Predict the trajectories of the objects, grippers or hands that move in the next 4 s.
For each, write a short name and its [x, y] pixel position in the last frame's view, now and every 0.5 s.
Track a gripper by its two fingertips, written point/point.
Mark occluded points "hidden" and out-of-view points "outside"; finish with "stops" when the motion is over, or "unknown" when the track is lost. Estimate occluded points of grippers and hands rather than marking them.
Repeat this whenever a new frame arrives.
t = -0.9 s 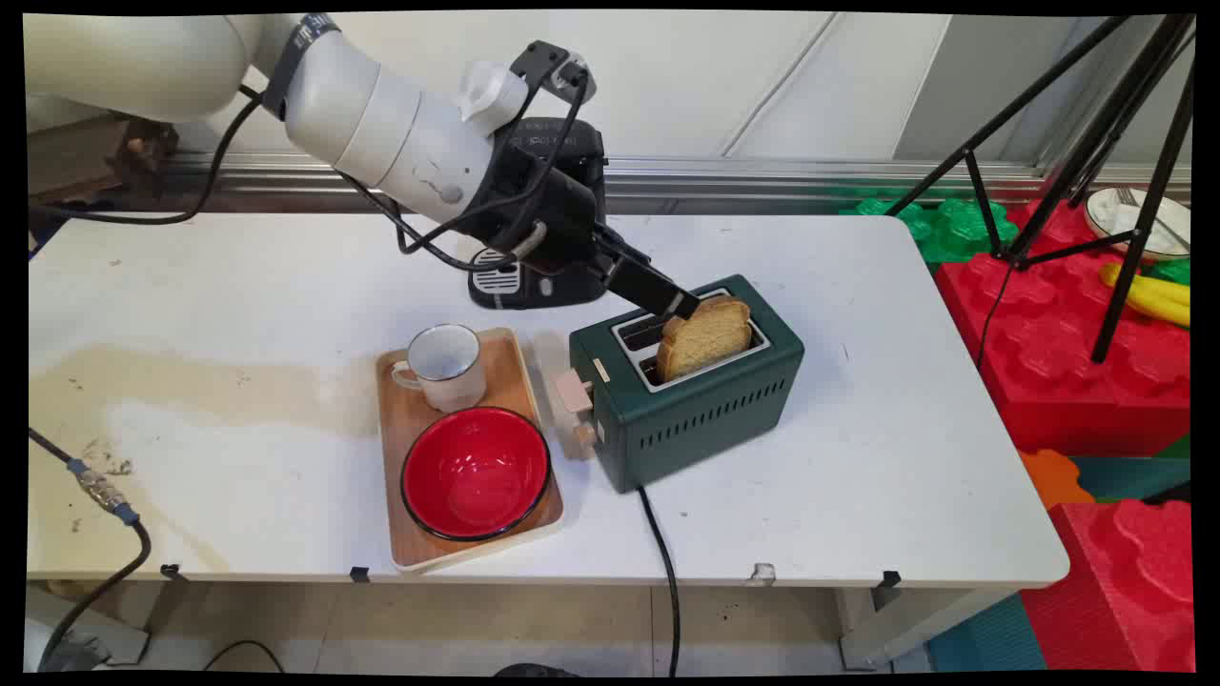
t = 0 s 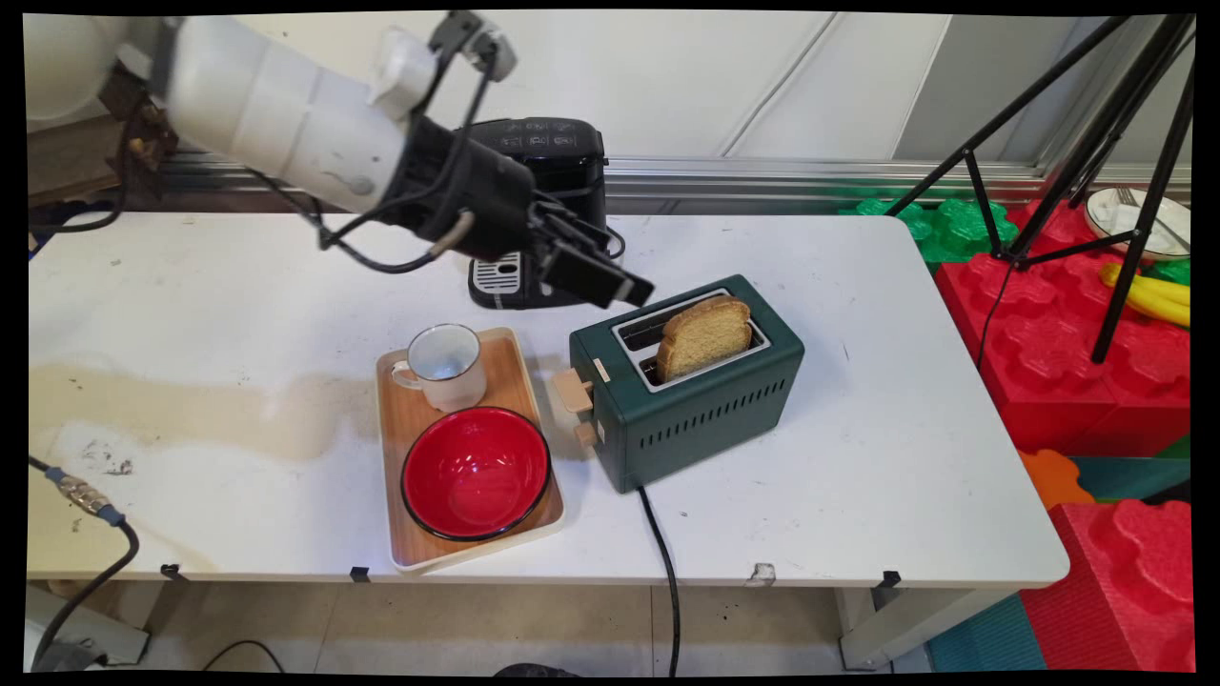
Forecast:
black robot gripper: [644, 295]/[612, 244] [573, 322]/[547, 265] [555, 345]/[530, 285] [551, 366]/[525, 305] [560, 364]/[551, 341] [560, 364]/[560, 354] [569, 374]/[571, 365] [579, 386]/[581, 376] [581, 396]/[583, 387]

